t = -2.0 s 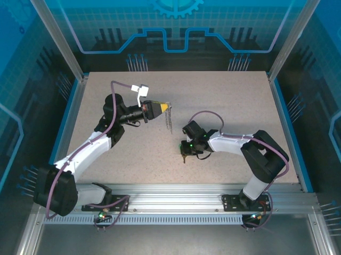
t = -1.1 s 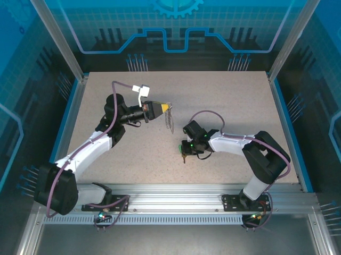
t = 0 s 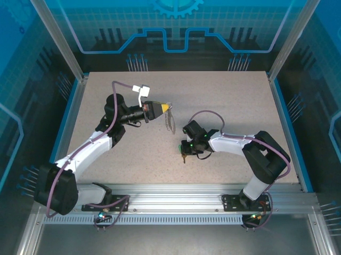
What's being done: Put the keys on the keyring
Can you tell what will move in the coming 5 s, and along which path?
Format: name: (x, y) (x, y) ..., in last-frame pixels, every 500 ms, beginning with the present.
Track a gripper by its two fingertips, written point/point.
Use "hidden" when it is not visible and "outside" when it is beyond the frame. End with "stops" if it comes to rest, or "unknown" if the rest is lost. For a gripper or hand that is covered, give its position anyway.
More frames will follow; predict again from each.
keyring with metal holder plate: (170, 118) (170, 118) (172, 120) (174, 121) (176, 124) (183, 128) (184, 131) stops
key with green tag: (182, 153) (182, 153) (188, 145) (194, 138) (198, 131) (195, 129) (193, 126) (190, 123) stops
robot's left gripper: (168, 106)/(168, 106) (168, 106)/(168, 106) (168, 106)/(168, 106) (168, 106)/(168, 106) (175, 111)/(175, 111) (182, 117)/(182, 118) (185, 121)/(185, 121) stops
robot's right gripper: (183, 151)/(184, 151) (183, 151)/(185, 151) (183, 151)/(184, 151) (187, 144)/(187, 144) (200, 125)/(201, 125) (199, 123)/(199, 123) (196, 118)/(197, 118) (191, 118)/(192, 118) stops

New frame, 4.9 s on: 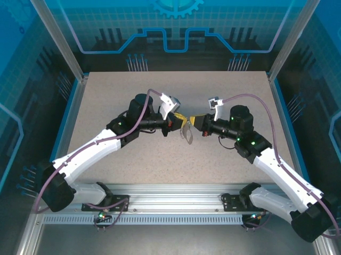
keyring with metal holder plate: (186, 131) (186, 131) (185, 126) (185, 120) (186, 115) (186, 114) (186, 114) (185, 114) (184, 115) (186, 115) (185, 112)
key with green tag: (190, 122) (190, 122) (190, 118) (189, 113) (188, 110) (188, 108) stops
robot's left gripper: (186, 120)/(186, 121) (185, 120)/(186, 120) (187, 115)/(187, 115) (184, 107)/(184, 107) (184, 103)/(184, 104) (184, 102)/(184, 102) (184, 101)/(184, 101) stops
robot's right gripper: (191, 118)/(192, 118) (191, 119)/(191, 119) (194, 122)/(198, 121) (196, 118)/(200, 117) (196, 111)/(201, 111) (193, 106)/(198, 106) (192, 102)/(195, 101) (189, 101)/(191, 101) (188, 102)/(189, 102) (188, 102)/(191, 102) (193, 105)/(196, 104)

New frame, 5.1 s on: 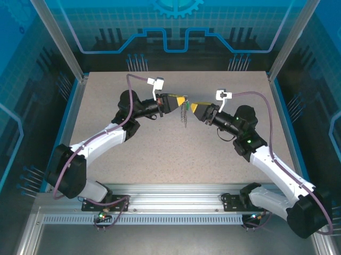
robot's right gripper: (192, 105)/(195, 104) (186, 108)/(190, 107) (186, 109)/(189, 108) (186, 110)/(186, 109) (182, 112)/(182, 112) (183, 115)/(186, 114) (195, 103)/(198, 103) (189, 94)/(192, 93) (186, 95)/(188, 95) stops

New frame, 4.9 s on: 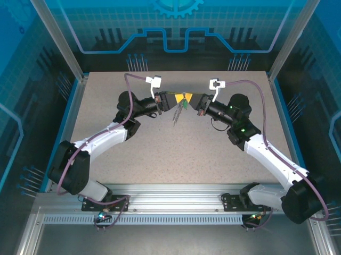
keyring with metal holder plate: (180, 109) (187, 106) (183, 99) (183, 99) (183, 102) (183, 103) (182, 102) (183, 100) (184, 102) stops
key with green tag: (185, 104) (188, 100) (187, 96) (185, 96) (185, 96) (186, 96) (186, 96) (186, 96) (187, 96) stops
robot's left gripper: (183, 96)/(183, 96) (172, 88)/(174, 89) (174, 81)/(177, 84) (178, 82)/(179, 84) (179, 83)/(179, 84) (181, 84)/(181, 85) (183, 85)/(184, 86) (184, 85)/(184, 86) (184, 86)/(184, 87) (185, 88)/(185, 89) (187, 90)/(187, 90)
robot's right gripper: (187, 95)/(187, 95) (191, 91)/(191, 91) (187, 85)/(187, 85) (186, 87)/(186, 87) (186, 88)/(186, 87) (185, 87)/(186, 87) (185, 87)/(185, 87) (187, 86)/(187, 86) (187, 86)/(187, 86) (187, 86)/(187, 86) (192, 89)/(193, 89)

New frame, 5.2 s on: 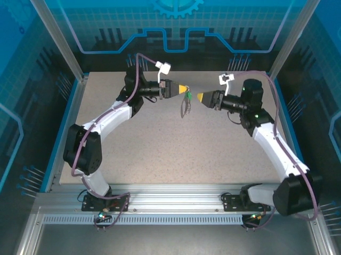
keyring with metal holder plate: (186, 103) (183, 104) (181, 106) (181, 108) (178, 106) (177, 105) (176, 104) (175, 103) (179, 106) stops
key with green tag: (189, 95) (189, 96) (189, 97) (190, 98) (186, 100) (184, 101) (183, 101) (182, 101) (187, 100) stops
robot's right gripper: (198, 96)/(201, 95) (192, 110)/(199, 108) (186, 102)/(194, 100) (187, 102)/(187, 101) (183, 106)/(183, 105) (181, 108)/(181, 107) (180, 107)/(180, 107) (178, 107)/(179, 107) (187, 115)/(190, 114) (199, 104)/(205, 105) (190, 88)/(194, 89)

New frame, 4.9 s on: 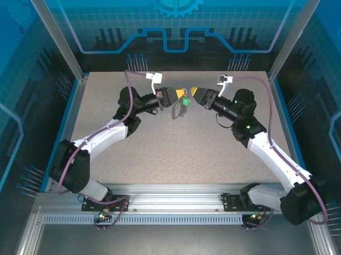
robot's right gripper: (192, 89)/(196, 90) (185, 89)/(187, 89) (184, 88)/(185, 88) (188, 89)/(188, 89) (187, 92)/(187, 92) (187, 91)/(187, 91) (193, 94)/(197, 94) (191, 111)/(197, 110) (185, 107)/(192, 105) (182, 104)/(186, 103) (181, 105)/(182, 105)

